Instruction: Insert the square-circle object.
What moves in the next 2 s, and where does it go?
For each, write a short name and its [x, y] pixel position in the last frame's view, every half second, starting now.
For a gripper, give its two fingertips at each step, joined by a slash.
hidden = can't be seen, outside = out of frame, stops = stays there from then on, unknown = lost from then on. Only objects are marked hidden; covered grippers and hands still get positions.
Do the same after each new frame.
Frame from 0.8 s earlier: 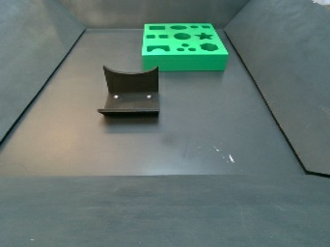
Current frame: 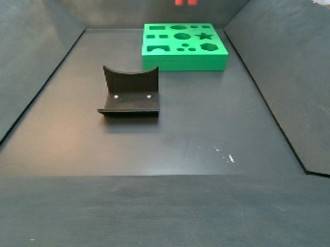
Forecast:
red two-pronged square-circle peg: [186, 1] [195, 5] [201, 8] [202, 11] [201, 14]
robot gripper: outside outside [189, 7]/[213, 6] [191, 13]/[214, 12] [190, 16]/[212, 15]

